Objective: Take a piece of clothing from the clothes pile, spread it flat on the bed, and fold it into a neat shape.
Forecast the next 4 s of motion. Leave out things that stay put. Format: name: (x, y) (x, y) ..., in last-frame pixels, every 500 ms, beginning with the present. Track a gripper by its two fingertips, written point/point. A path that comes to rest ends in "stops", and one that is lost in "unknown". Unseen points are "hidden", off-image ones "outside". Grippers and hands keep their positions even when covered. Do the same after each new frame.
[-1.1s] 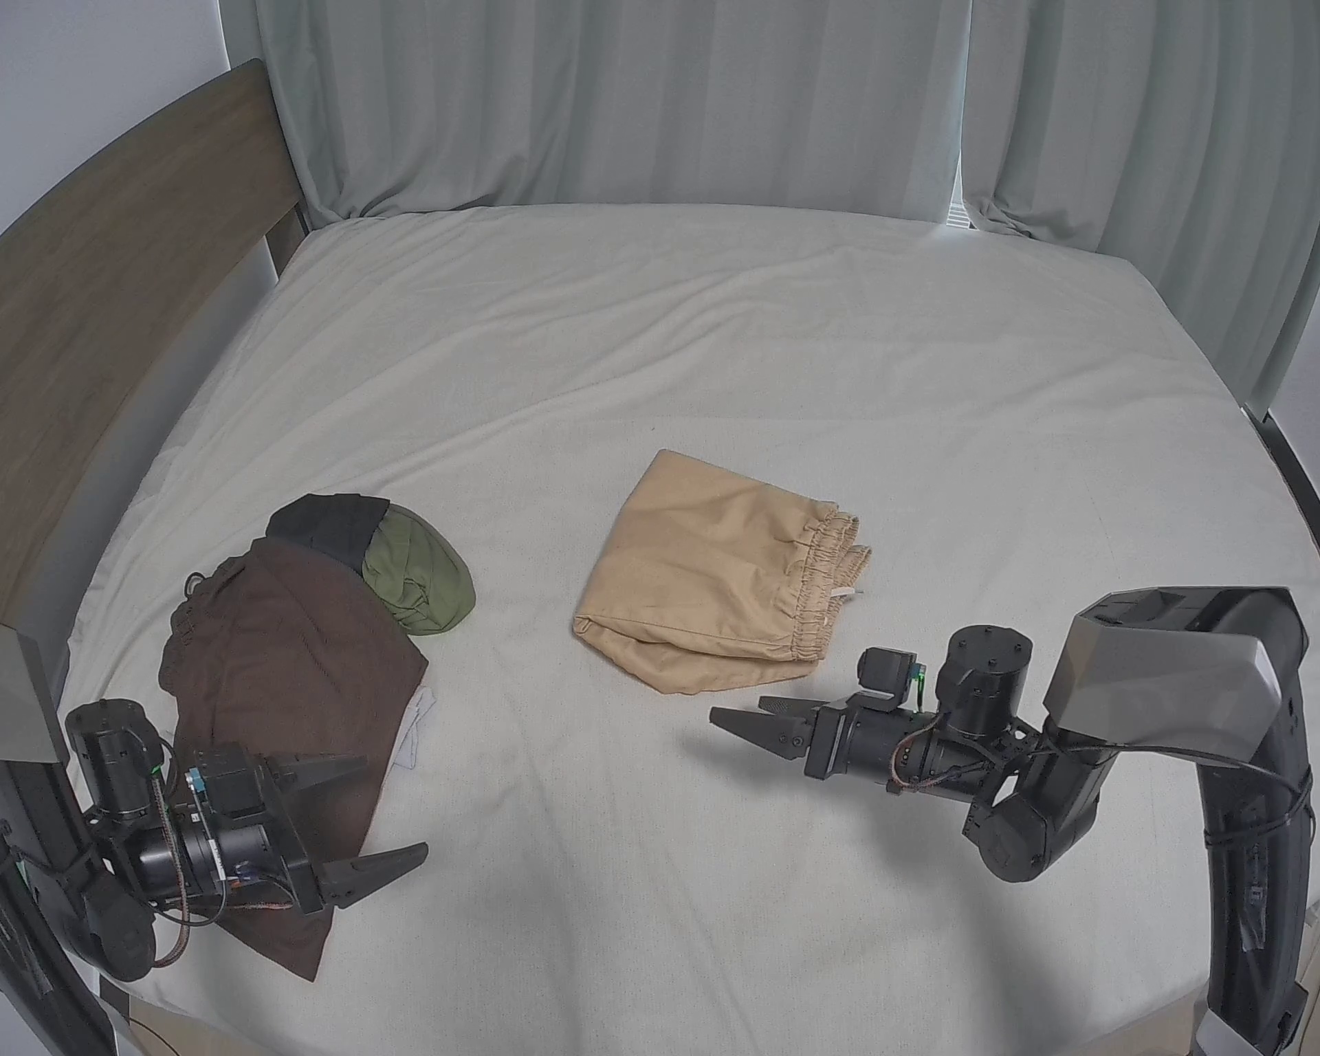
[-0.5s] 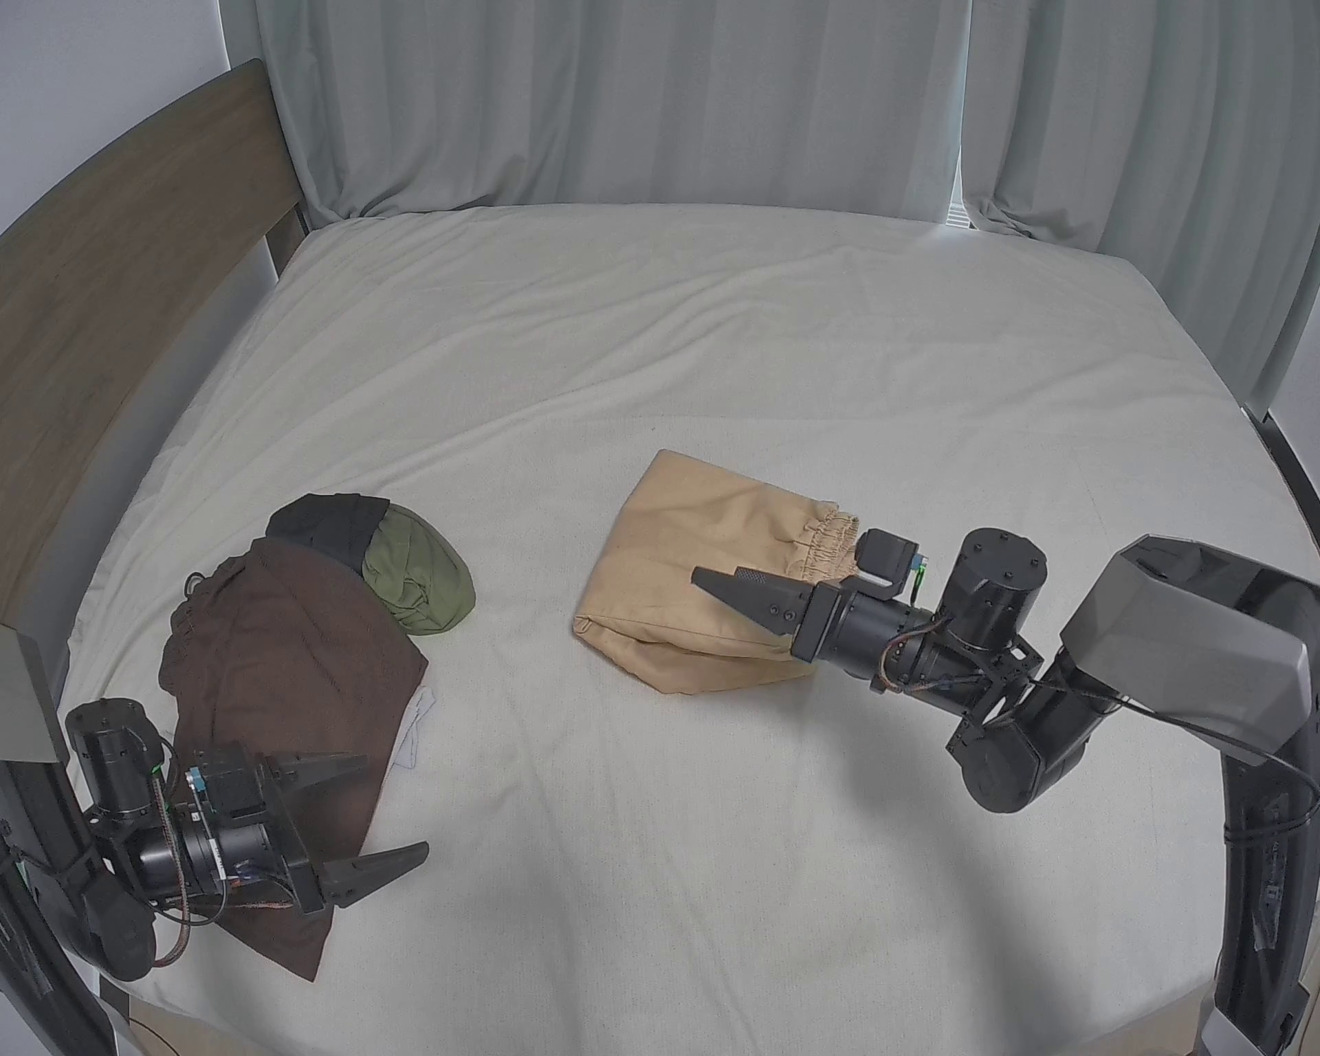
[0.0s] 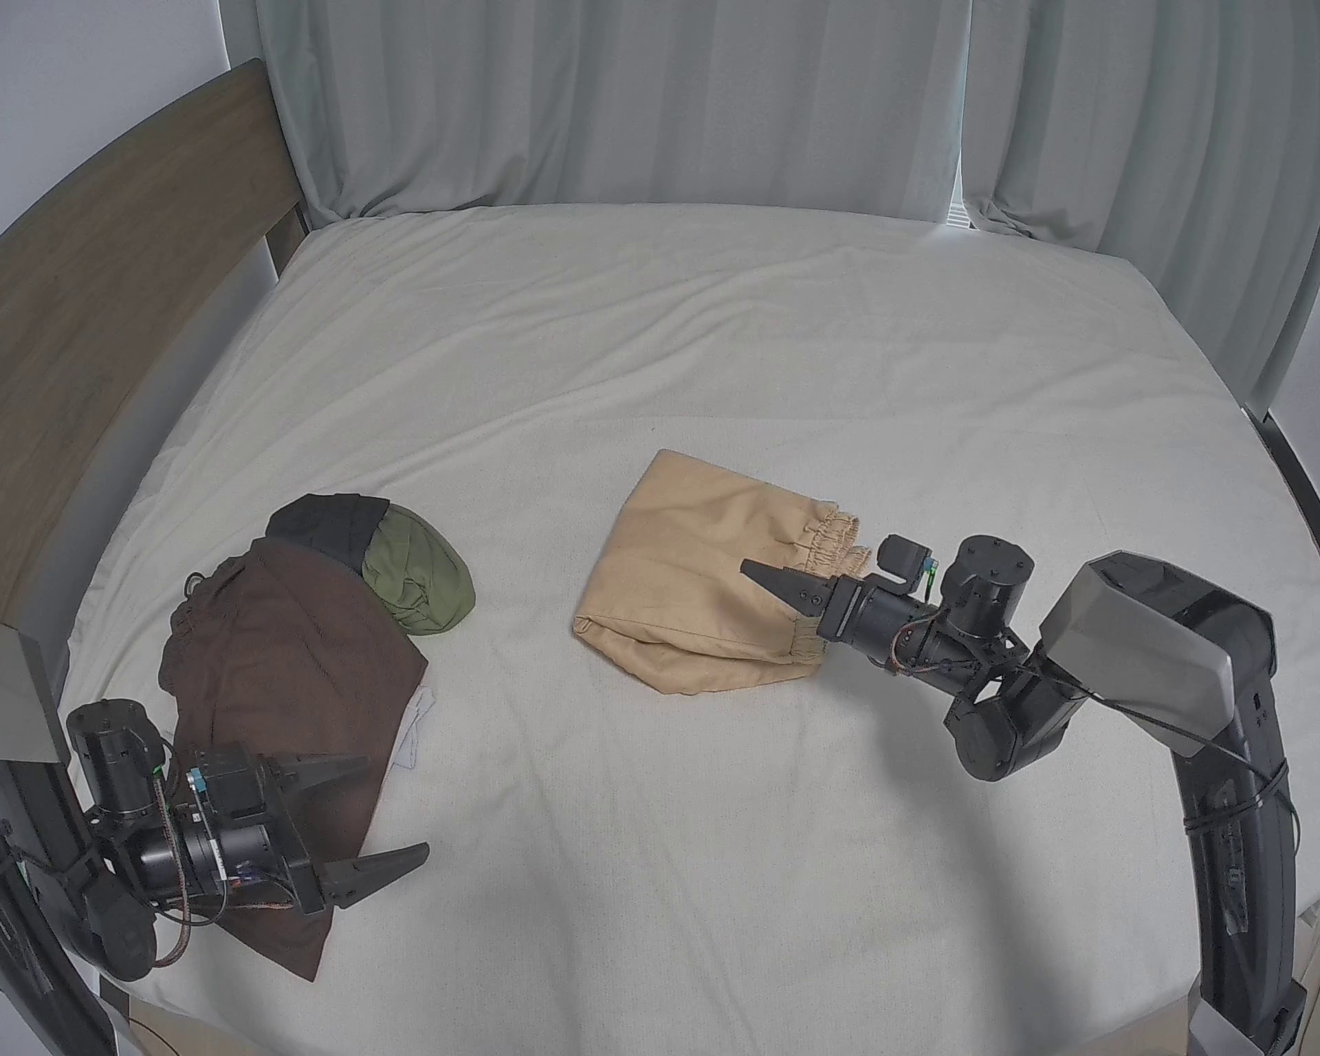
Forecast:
robot's left gripper: (367, 763)/(424, 850) (370, 765)/(426, 852) (382, 759)/(438, 851) (439, 764)/(490, 889) (505, 802)/(548, 990) (464, 805)/(523, 1002) (346, 851)/(418, 1046) (197, 929)/outside (70, 876)/(170, 947)
robot's right gripper: (747, 563)/(786, 569) (755, 600)/(794, 603) (791, 535)/(832, 536) (887, 572)/(944, 543) (1081, 575)/(1145, 518) (1225, 639)/(1280, 575) (1239, 866)/(1299, 776) (1237, 888)/(1305, 825) (1244, 883)/(1313, 835)

